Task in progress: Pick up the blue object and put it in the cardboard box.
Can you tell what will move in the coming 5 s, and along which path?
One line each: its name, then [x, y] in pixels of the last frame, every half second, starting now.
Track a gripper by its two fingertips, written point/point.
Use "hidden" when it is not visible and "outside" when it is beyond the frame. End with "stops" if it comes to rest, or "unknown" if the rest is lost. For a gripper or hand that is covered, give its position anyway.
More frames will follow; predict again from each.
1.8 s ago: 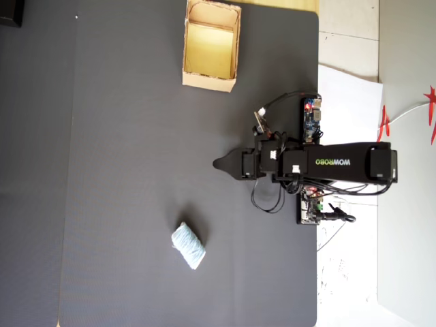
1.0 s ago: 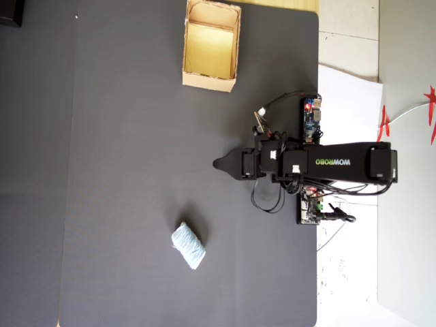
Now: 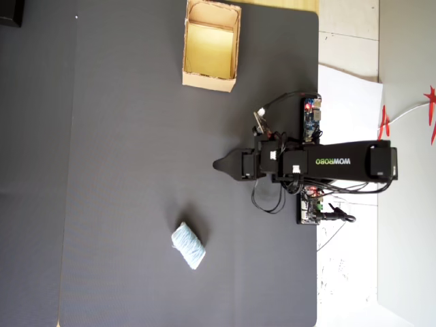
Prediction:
light blue spool of twine: [189, 245] [189, 245] [189, 245] [189, 245] [189, 245] [189, 245] [188, 247] [185, 250] [183, 253] [188, 228] [194, 204]
black robot gripper: [214, 165]/[216, 165] [215, 184]/[217, 183] [219, 205]/[221, 204] [215, 221]/[217, 219] [200, 237]/[208, 231] [186, 251]/[200, 240] [182, 254]/[197, 243] [179, 259]/[193, 247] [176, 263]/[189, 251] [181, 238]/[193, 229] [187, 212]/[197, 206]

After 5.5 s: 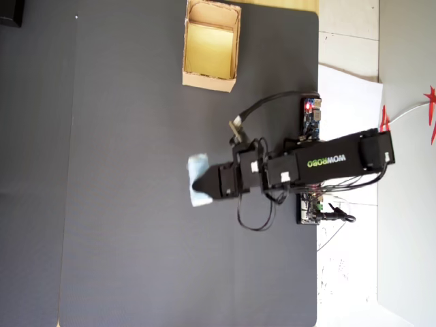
light blue spool of twine: [200, 180] [201, 119] [202, 58] [208, 40] [210, 53] [211, 57] stops
black robot gripper: [193, 187]/[202, 184] [194, 118]/[202, 122] [195, 50]/[202, 60] [201, 28]/[208, 42] [201, 27]/[208, 45] [197, 71]/[206, 84] [194, 126]/[205, 131] [205, 148]/[210, 150] [212, 155]/[215, 155] stops

